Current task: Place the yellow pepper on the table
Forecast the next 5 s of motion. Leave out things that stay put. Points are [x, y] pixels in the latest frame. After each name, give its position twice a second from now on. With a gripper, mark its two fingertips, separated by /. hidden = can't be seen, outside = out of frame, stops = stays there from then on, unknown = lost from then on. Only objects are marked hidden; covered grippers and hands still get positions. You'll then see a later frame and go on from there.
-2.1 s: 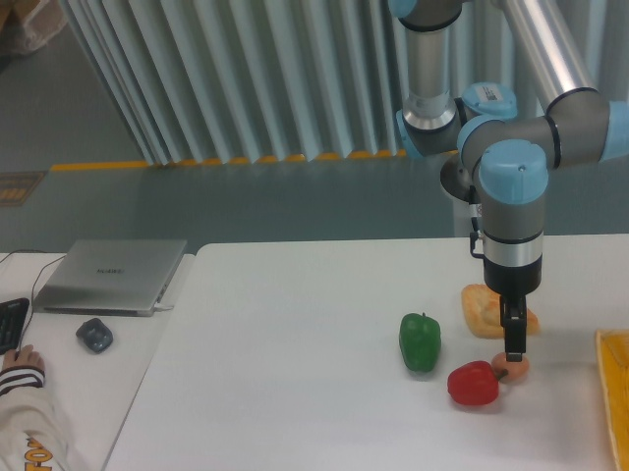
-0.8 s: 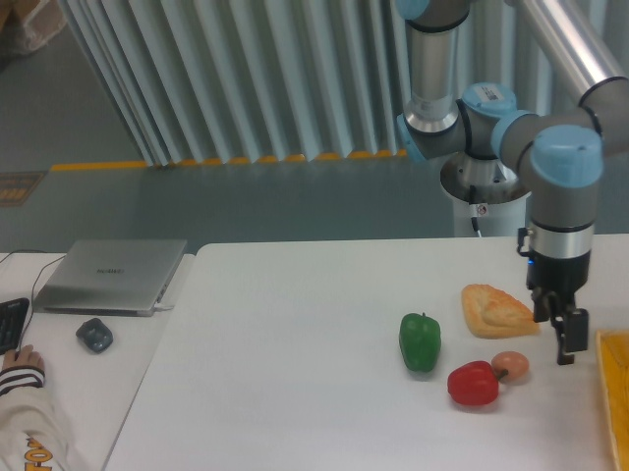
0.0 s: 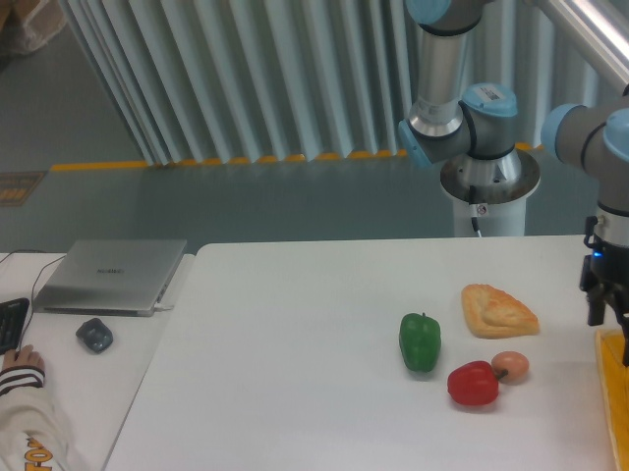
gripper: outside/[600, 323] outside outside outside outside outside outside outside outside outside outside

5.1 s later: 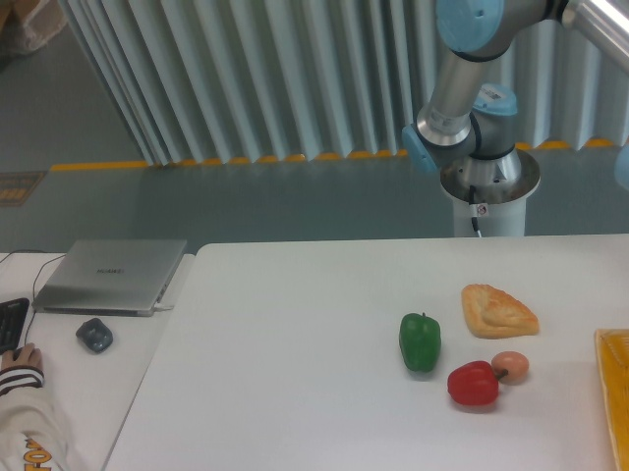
yellow bell pepper: hidden hidden [627, 325] [574, 329] [525, 327] [483, 321] [474, 322] [478, 324] [473, 329] [469, 334] [466, 338]
gripper: outside outside outside [566, 333]/[558, 321] [516, 326]/[509, 315] [476, 320]/[471, 309] [469, 325]/[463, 310] [475, 329]/[465, 305] [478, 343]/[461, 300] [493, 343]/[475, 302] [528, 358]/[507, 320]

